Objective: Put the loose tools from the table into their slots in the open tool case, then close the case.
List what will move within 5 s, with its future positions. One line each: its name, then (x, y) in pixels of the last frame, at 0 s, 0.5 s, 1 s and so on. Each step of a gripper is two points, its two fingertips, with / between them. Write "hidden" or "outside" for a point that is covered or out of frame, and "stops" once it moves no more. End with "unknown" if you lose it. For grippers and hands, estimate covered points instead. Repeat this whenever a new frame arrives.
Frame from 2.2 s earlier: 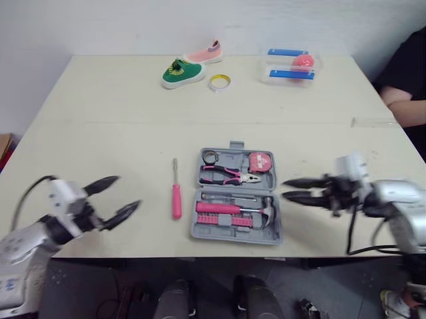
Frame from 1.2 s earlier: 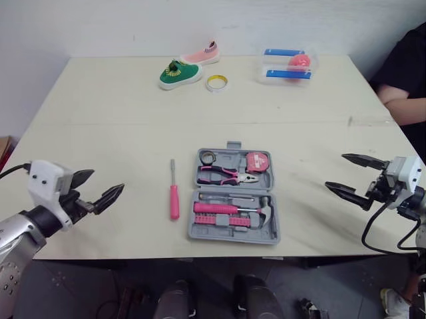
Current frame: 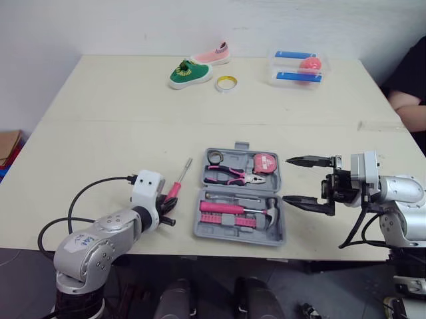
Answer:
pink-handled screwdriver: (176, 187) (177, 179) (233, 222) (238, 228) (238, 226) (239, 226) (240, 227) (238, 227) (238, 227) (231, 226) (222, 226)
grey plastic tool case: (241, 196) (241, 196) (241, 196) (241, 196) (244, 193) (245, 193) (246, 193) (245, 194) (244, 194) (236, 193) (226, 192)
left gripper: (168, 195)/(178, 198) (166, 181)/(174, 190) (216, 214)/(217, 230) (226, 217)/(226, 234) (237, 200)/(232, 237) (242, 214)/(239, 228) (243, 222)/(241, 227) (243, 222)/(241, 227) (211, 181)/(211, 185) (199, 175)/(198, 179) (192, 180)/(192, 185)
right gripper: (286, 161)/(282, 198) (291, 173)/(289, 209) (303, 190)/(301, 226) (310, 198)/(307, 235) (310, 196)/(306, 233) (310, 198)/(304, 234) (311, 198)/(305, 234) (314, 196)/(305, 230) (309, 191)/(303, 206) (289, 188)/(286, 196) (267, 186)/(266, 192)

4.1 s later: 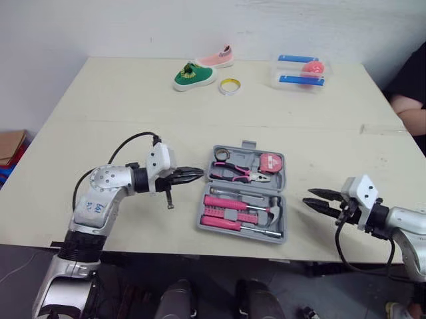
pink-handled screwdriver: (238, 227) (229, 226) (220, 226) (214, 225) (213, 224) (213, 224) (213, 224) (213, 222) (210, 213) (210, 216) (210, 219)
grey plastic tool case: (244, 194) (234, 193) (224, 191) (217, 190) (216, 189) (216, 189) (216, 189) (215, 187) (214, 173) (213, 189) (214, 200)
left gripper: (204, 171)/(204, 174) (197, 176)/(197, 180) (191, 181)/(190, 186) (173, 181)/(178, 189) (146, 165)/(164, 185) (171, 165)/(178, 173) (184, 166)/(186, 169) (185, 164)/(186, 167) (182, 152)/(183, 156) (168, 159)/(175, 175) (135, 169)/(149, 190)
right gripper: (308, 190)/(302, 200) (285, 188)/(282, 195) (262, 186)/(262, 191) (257, 177)/(254, 187) (280, 153)/(267, 173) (258, 162)/(254, 171) (247, 165)/(245, 169) (245, 160)/(244, 164) (246, 152)/(246, 156) (258, 165)/(253, 179) (279, 174)/(270, 197)

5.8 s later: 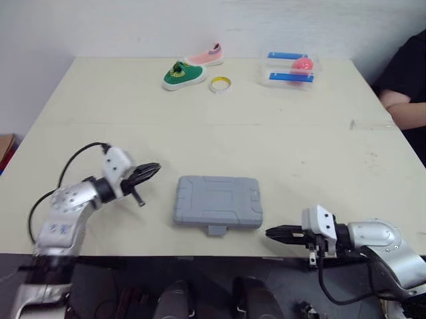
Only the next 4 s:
grey plastic tool case: (218, 203) (219, 196) (217, 188) (216, 186) (217, 186) (218, 186) (211, 187) stops
left gripper: (159, 163)/(161, 167) (181, 166)/(182, 169) (182, 181)/(183, 184) (197, 187)/(198, 191) (236, 178)/(237, 182) (240, 177)/(241, 181) (231, 176)/(232, 180) (219, 179)/(221, 183) (146, 178)/(155, 195)
right gripper: (266, 231)/(266, 234) (245, 219)/(245, 222) (243, 198)/(243, 200) (246, 188)/(245, 191) (252, 196)/(251, 198) (244, 197)/(244, 200) (234, 196)/(234, 199) (243, 200)/(242, 203) (289, 176)/(283, 200)

